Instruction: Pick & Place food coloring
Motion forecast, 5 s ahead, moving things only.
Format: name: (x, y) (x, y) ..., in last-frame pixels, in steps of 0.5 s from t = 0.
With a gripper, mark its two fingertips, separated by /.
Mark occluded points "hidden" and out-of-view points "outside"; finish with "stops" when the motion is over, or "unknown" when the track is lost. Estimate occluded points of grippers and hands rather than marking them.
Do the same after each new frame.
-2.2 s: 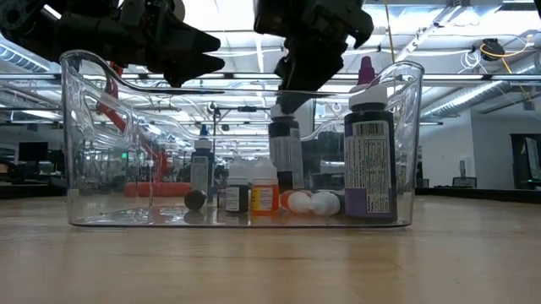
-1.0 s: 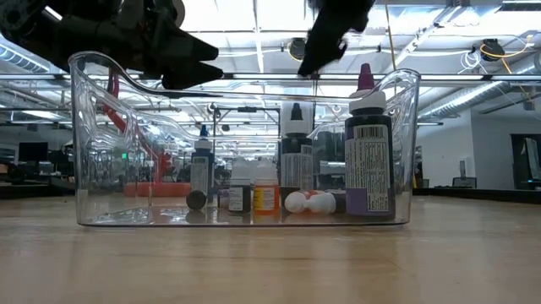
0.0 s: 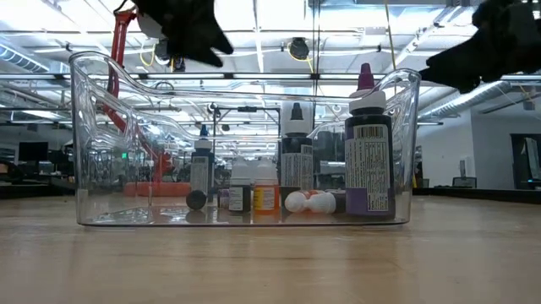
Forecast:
large blue food coloring bottle: (202, 166) (202, 166) (202, 166) (202, 166) (202, 166) (202, 166) (206, 96) (191, 97) (171, 120) (151, 143) (147, 148)
robot's left gripper: (228, 64)/(237, 52) (212, 107)/(223, 96) (198, 133)/(213, 127) (201, 159)/(216, 156) (203, 154)/(217, 151) (204, 154)/(216, 151) (210, 127)/(215, 123) (192, 16)/(193, 2) (176, 132)/(179, 130) (179, 101)/(191, 80) outside
robot's right gripper: (422, 64)/(416, 75) (420, 84)/(418, 91) (419, 101)/(416, 106) (415, 84)/(414, 92) (415, 68)/(413, 79) stops

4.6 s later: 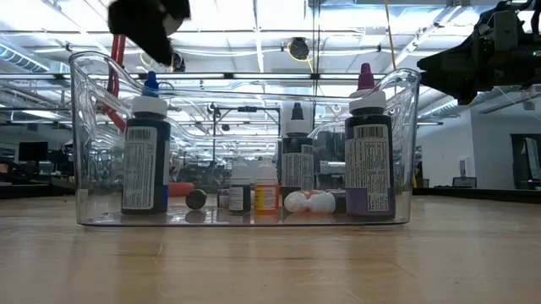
large green food coloring bottle: hidden hidden hidden hidden hidden hidden (181, 24) (195, 85) (197, 129) (186, 145) (194, 145)
small blue bottle with white cap: (240, 187) (240, 187) (240, 187) (240, 187) (240, 187) (240, 187) (242, 190) (247, 197) (253, 202) (258, 203) (257, 202)
small orange bottle with yellow label: (266, 187) (266, 187) (266, 187) (266, 187) (266, 187) (266, 187) (272, 189) (286, 197) (295, 201) stops
robot's left gripper: (179, 84)/(194, 53) outside outside outside outside outside outside (212, 104)/(209, 96) (190, 110)/(185, 102) (187, 132)/(184, 125) (235, 83)/(229, 43)

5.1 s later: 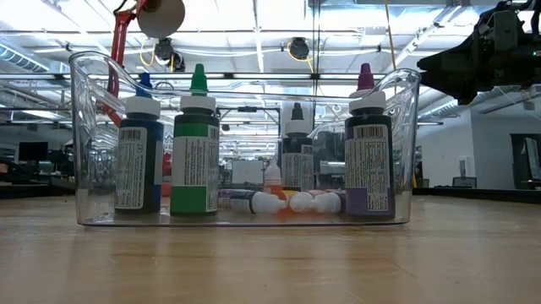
robot's left gripper: (251, 32)/outside (170, 51)/(162, 21) (141, 69)/(114, 41) (142, 98)/(126, 75) stops

